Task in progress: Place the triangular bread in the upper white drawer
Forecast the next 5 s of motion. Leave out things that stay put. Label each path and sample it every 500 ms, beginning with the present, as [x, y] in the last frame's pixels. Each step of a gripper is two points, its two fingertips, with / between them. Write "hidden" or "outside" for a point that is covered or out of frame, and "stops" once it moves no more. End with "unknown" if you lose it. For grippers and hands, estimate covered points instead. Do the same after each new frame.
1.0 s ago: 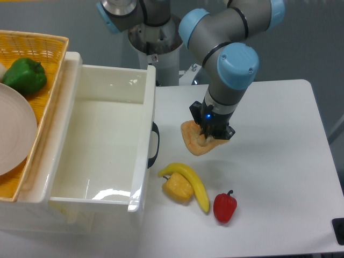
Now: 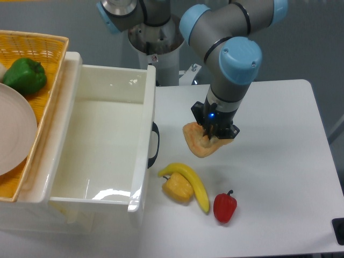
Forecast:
triangular golden bread: [204, 140] [207, 136] [197, 130] [172, 119] [143, 117] [118, 119] [110, 120] [106, 123] [103, 126] [100, 129] [97, 130]
gripper: [204, 142]/[204, 142] [212, 138]/[212, 138] [202, 131]/[202, 131] [176, 116]/[176, 116] [146, 114]/[146, 114] [121, 117]/[121, 117] [112, 118]/[111, 118] [109, 121]/[108, 121] [109, 125]/[104, 124] [106, 128]/[100, 127] [105, 129]/[96, 127]

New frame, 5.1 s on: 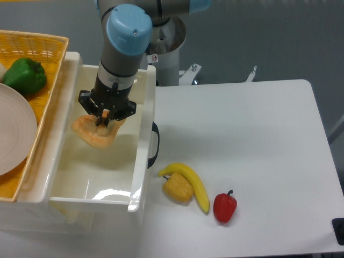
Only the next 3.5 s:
triangular golden bread: [97, 131] [95, 133] [122, 150] stops
gripper: [105, 130]/[97, 128] [103, 132]/[94, 130] [107, 131]/[87, 127] [108, 126]/[87, 121] [128, 117]/[92, 109] [154, 113]/[118, 106] [186, 114]/[151, 107] [208, 128]/[174, 120]

